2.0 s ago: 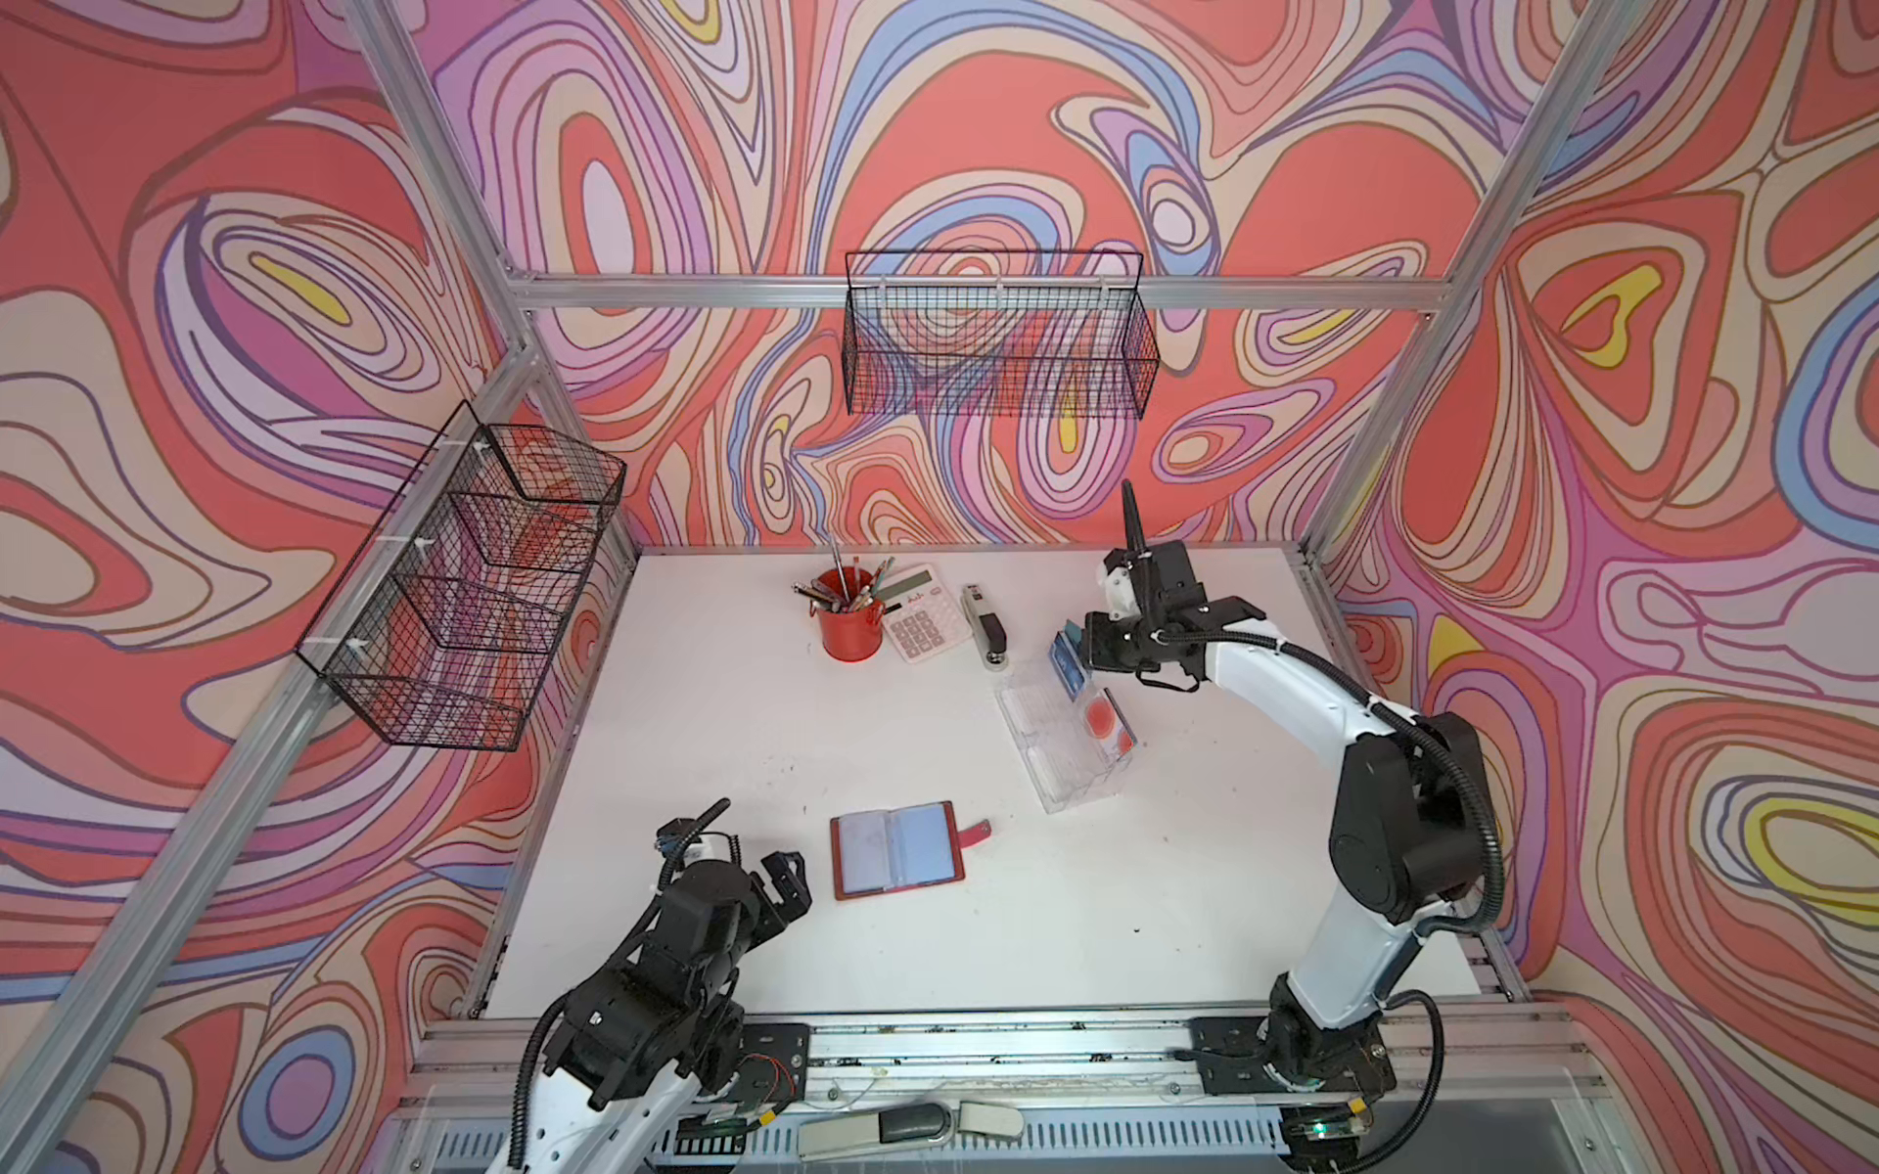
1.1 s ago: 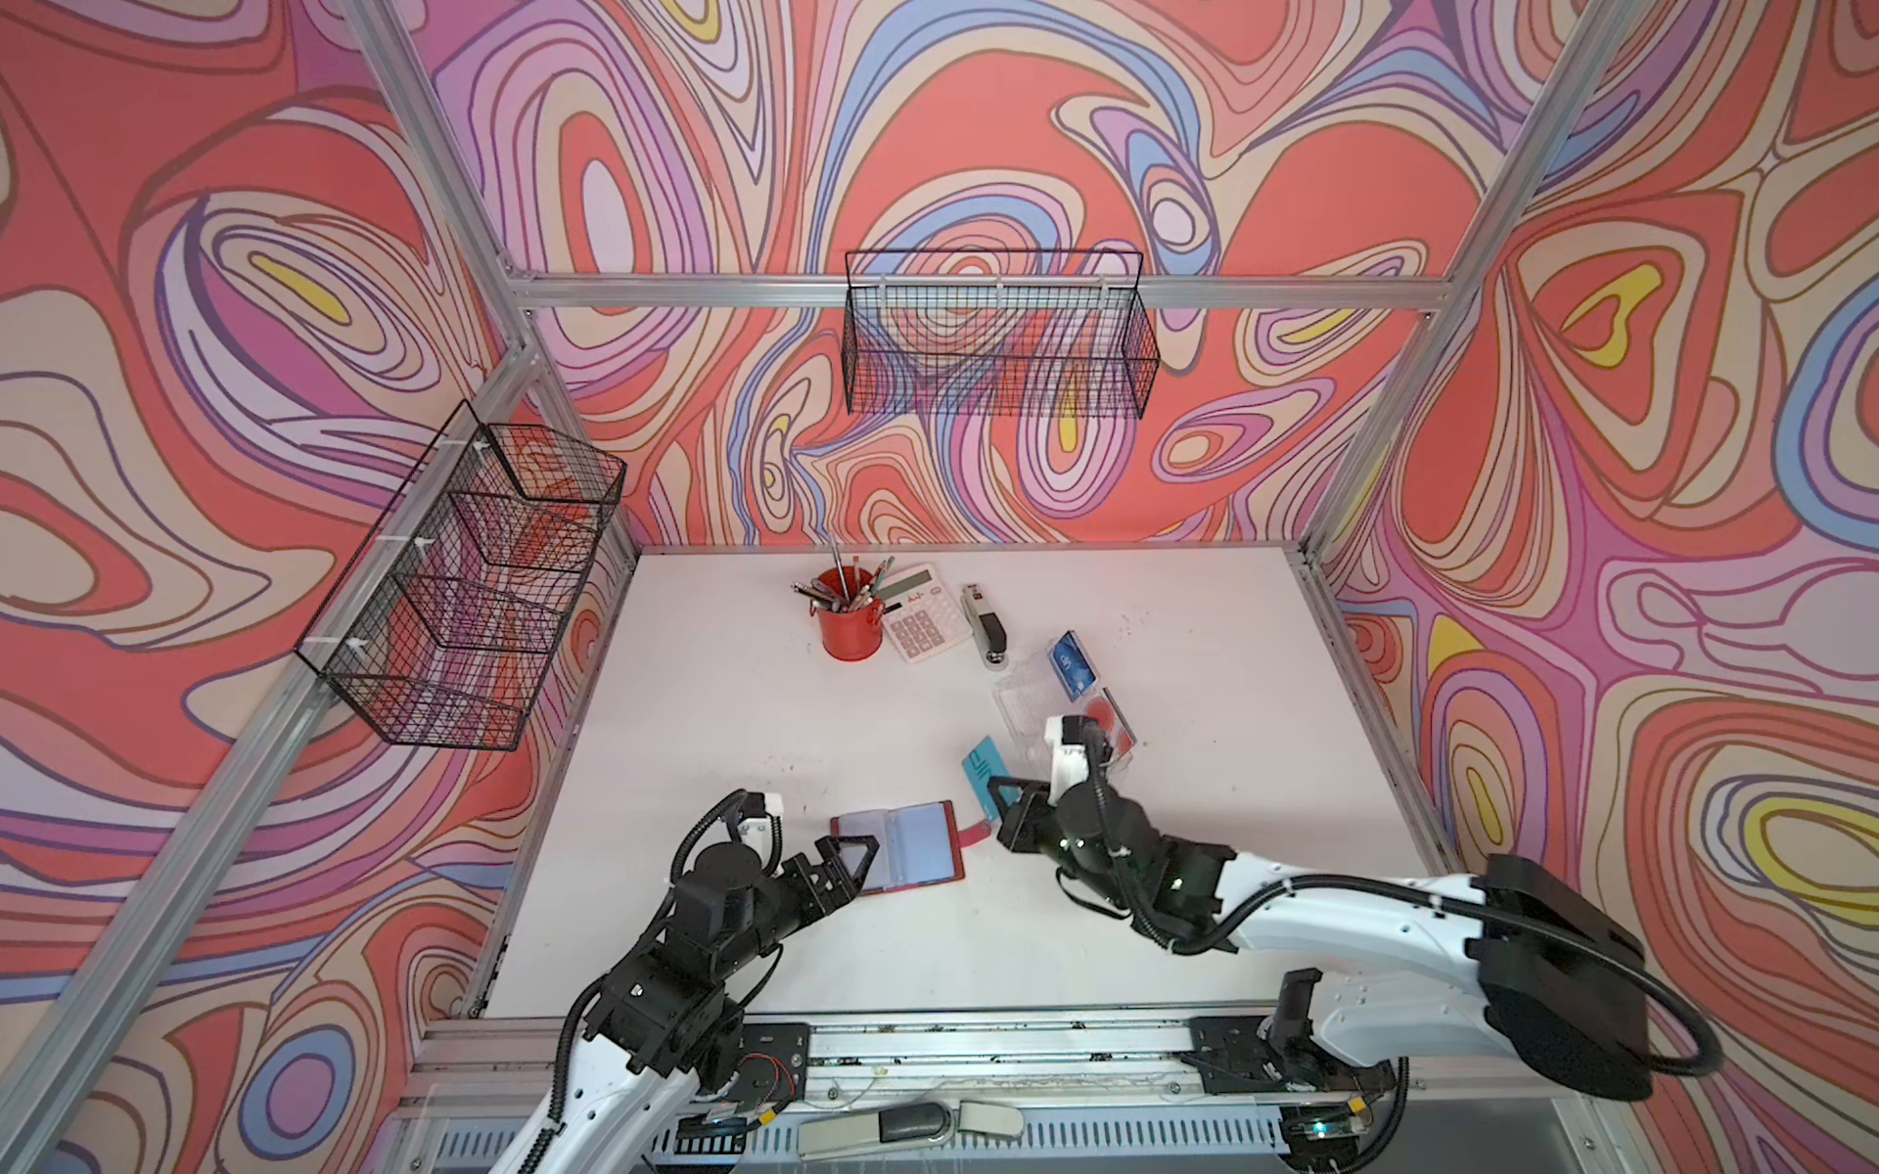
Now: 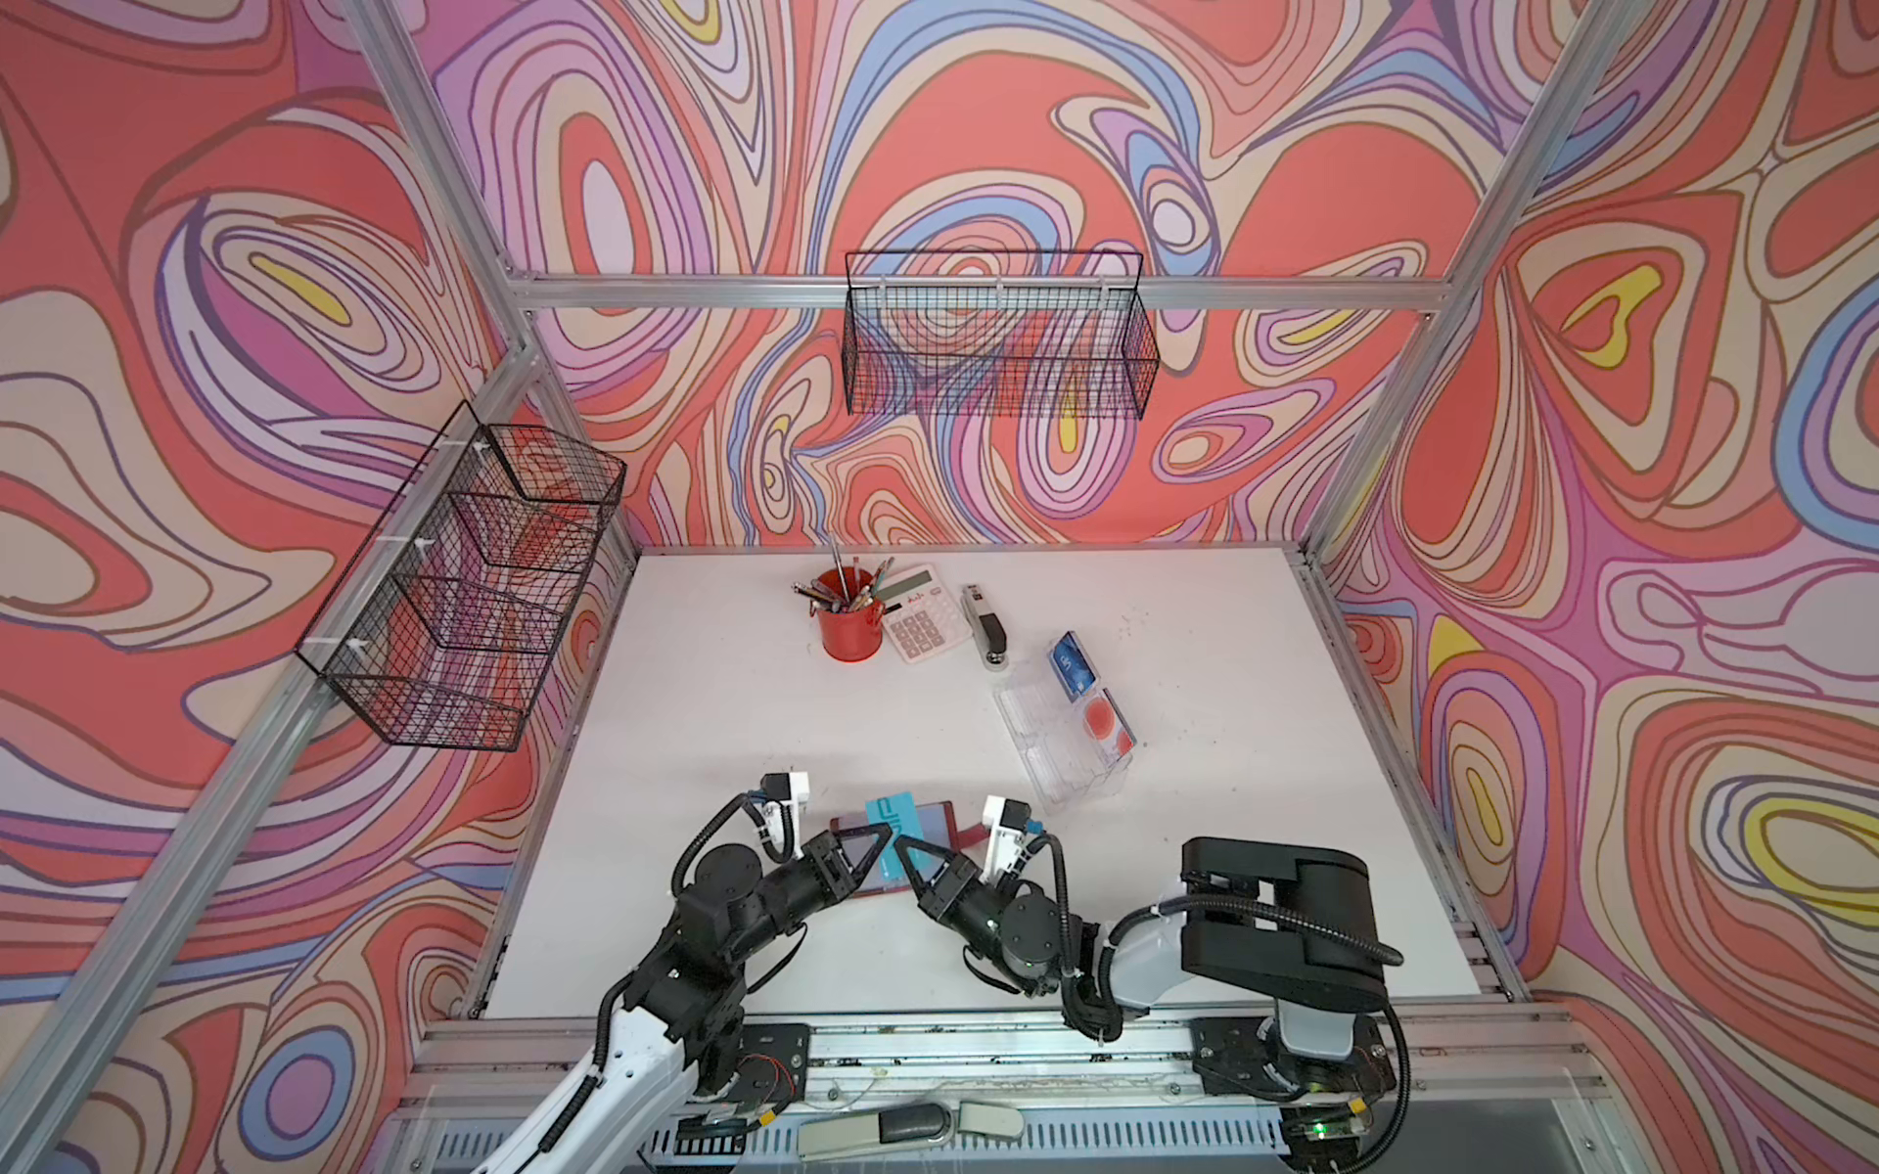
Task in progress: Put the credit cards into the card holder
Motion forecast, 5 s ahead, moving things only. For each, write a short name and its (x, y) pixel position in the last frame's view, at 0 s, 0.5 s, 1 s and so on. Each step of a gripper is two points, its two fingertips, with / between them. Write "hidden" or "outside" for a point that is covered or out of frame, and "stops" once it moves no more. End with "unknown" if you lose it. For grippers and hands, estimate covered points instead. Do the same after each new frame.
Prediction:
robot's left gripper: (889, 832)/(889, 831) (896, 837)/(896, 836) (895, 838)/(896, 838) (829, 844)/(857, 832) (814, 865)/(845, 850) stops

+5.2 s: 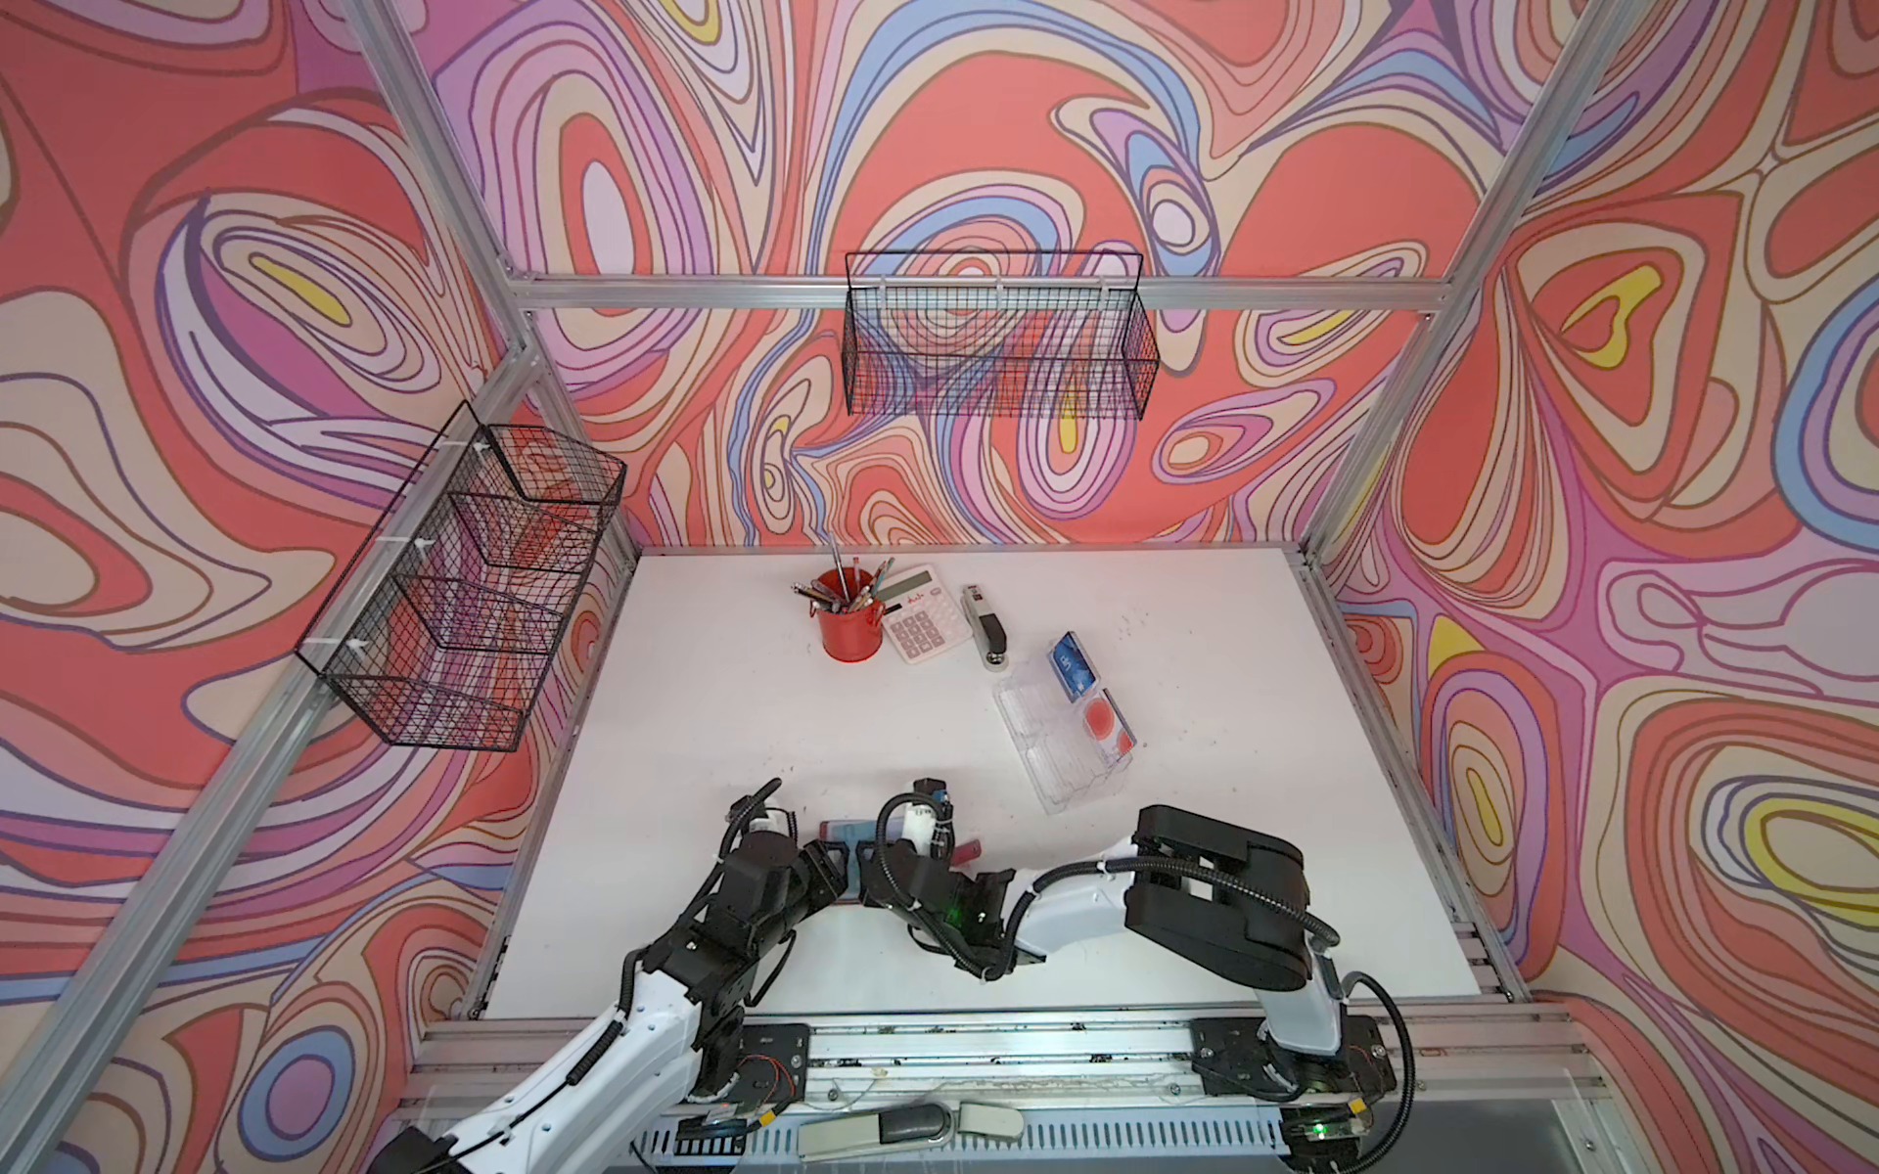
teal credit card: (863, 860) (856, 855) (866, 861) (869, 865) (873, 860) (885, 852) (919, 842) (936, 839) hidden hidden (960, 851)
red card holder: (884, 860) (879, 858) (887, 864) (892, 866) (901, 863) (917, 858) (948, 848) (975, 845) (992, 845) stops
robot's left gripper: (821, 864)/(847, 848) (821, 866)/(846, 850) (822, 864)/(848, 847) (829, 872)/(856, 855) (862, 854)/(884, 842) (883, 855)/(906, 843) (909, 839)/(932, 830) (930, 830)/(952, 822) (941, 823)/(963, 816) (944, 822)/(965, 816) (902, 816)/(929, 805)
robot's right gripper: (857, 847)/(874, 849) (850, 853)/(862, 854) (881, 843)/(898, 844) (915, 853)/(922, 854) (905, 851)/(908, 852) (920, 848)/(925, 849) (951, 820)/(965, 822) (938, 855)/(968, 846) (925, 863)/(966, 851) (949, 856)/(966, 852) (980, 830)/(1000, 828)

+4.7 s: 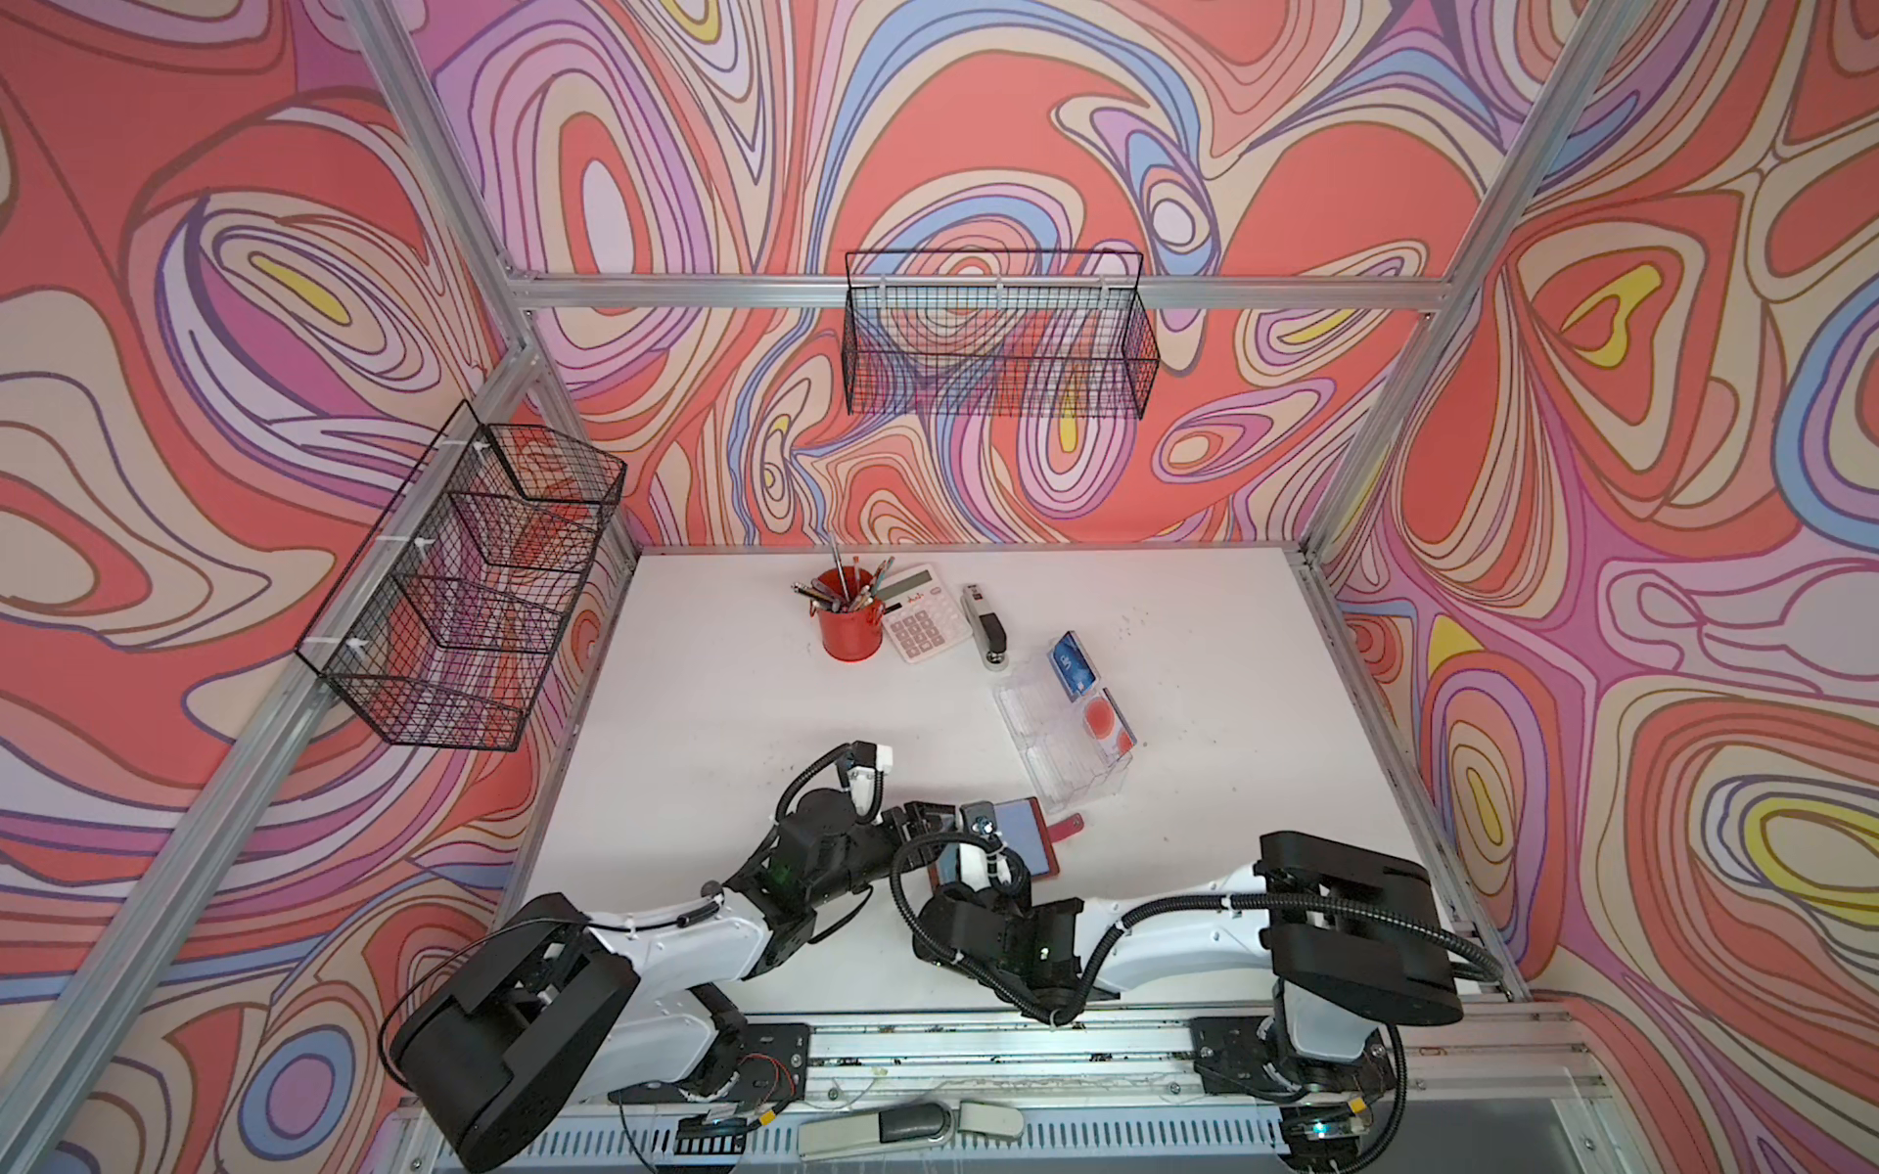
robot's left gripper: (943, 821)/(964, 815) (881, 836)/(911, 823) (891, 865)/(919, 853) (899, 864)/(926, 853) (899, 864)/(926, 852) (899, 864)/(926, 853) (925, 850)/(950, 838) (948, 846)/(968, 835) (954, 830)/(972, 822) (954, 852)/(975, 845) (970, 878)/(995, 874)
robot's right gripper: (959, 853)/(960, 853) (1014, 809)/(1044, 809) (1059, 817)/(1092, 820) (1091, 807)/(1109, 810) (1077, 814)/(1088, 815) (1075, 817)/(1075, 817) (1065, 828)/(1065, 828) (1031, 850)/(1031, 850) (983, 860)/(983, 860) (1004, 858)/(1004, 858) (1024, 858)/(1024, 858)

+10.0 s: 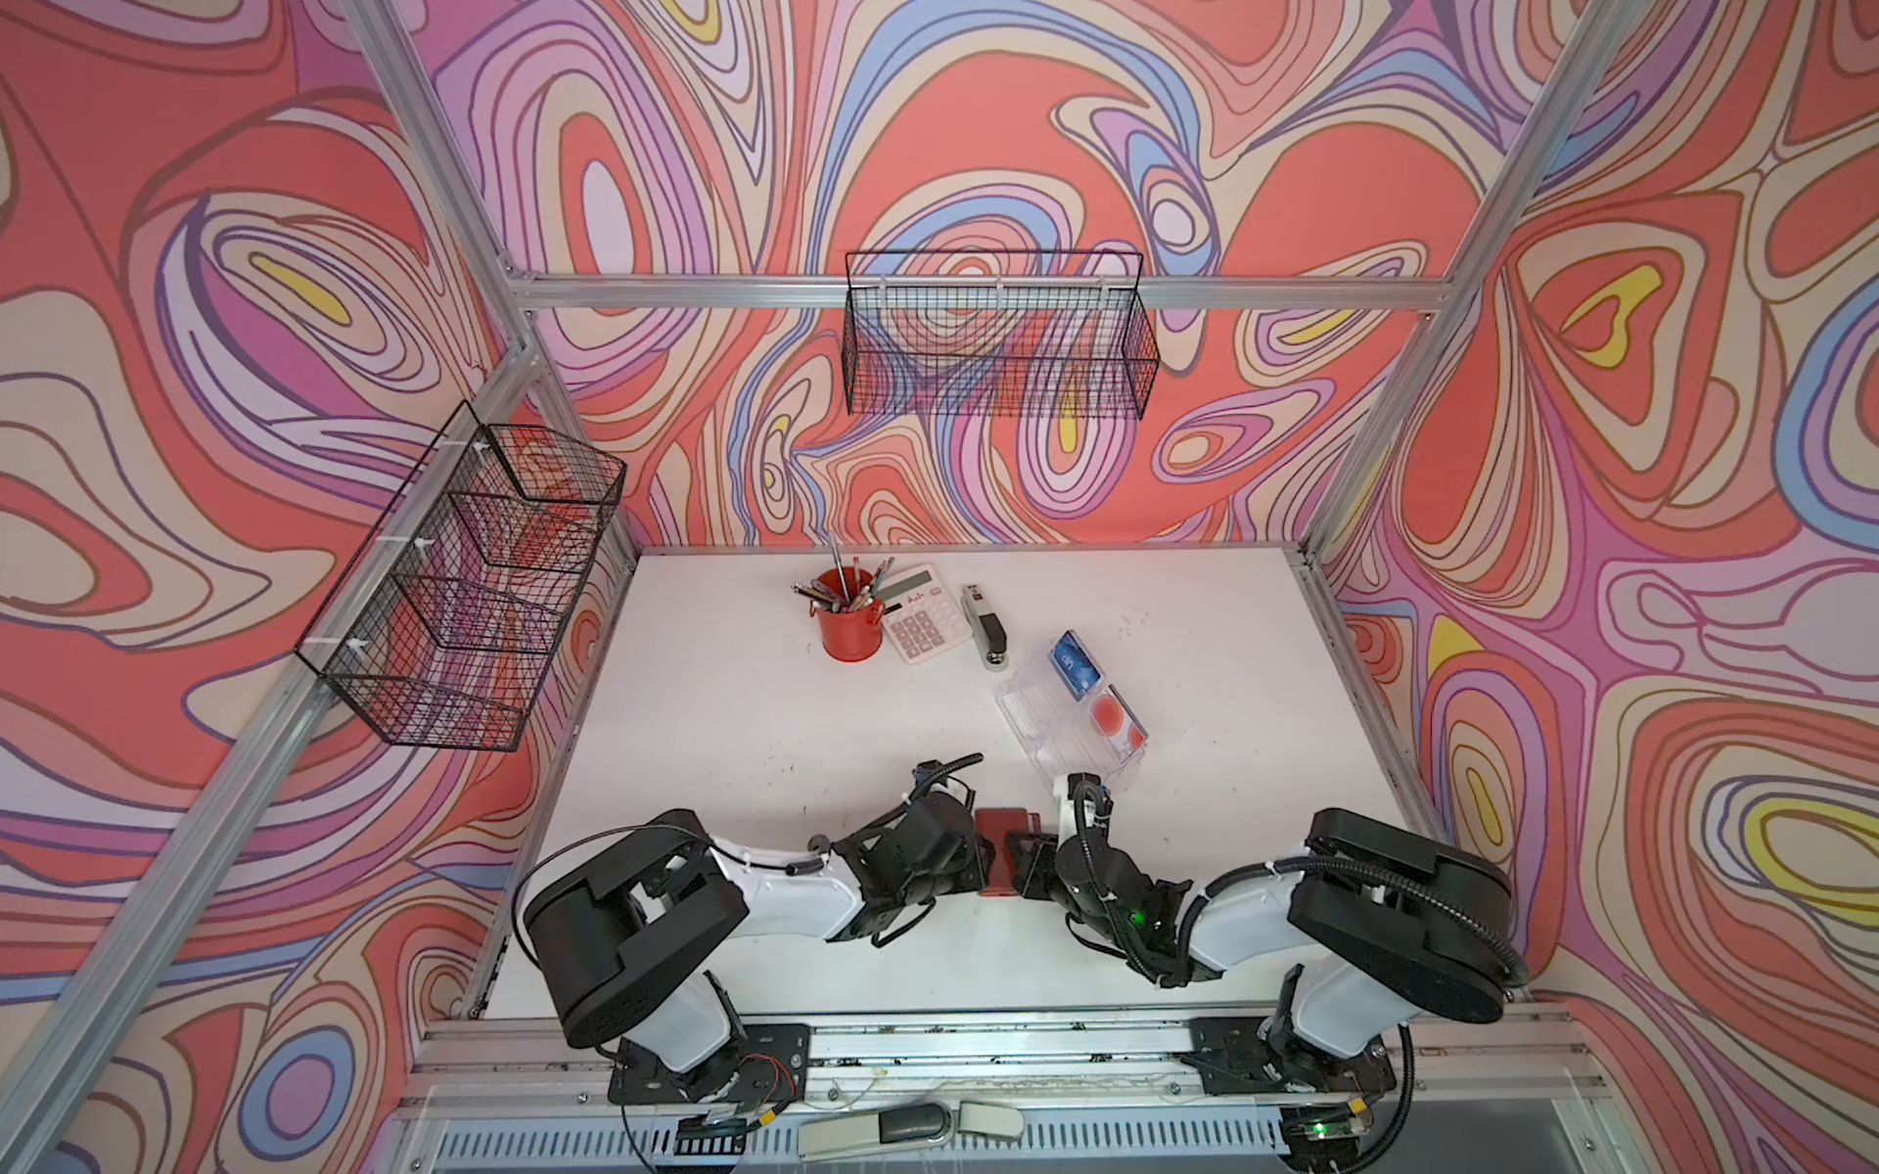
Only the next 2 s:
robot's left gripper: (980, 855)/(995, 853) (980, 855)/(996, 852) (947, 848)/(971, 843) (839, 684)/(878, 687) (748, 711)/(791, 714)
robot's right gripper: (1008, 839)/(1008, 839) (1000, 847)/(1000, 847) (967, 830)/(995, 828) (1182, 608)/(1256, 643) (1210, 713)/(1279, 732)

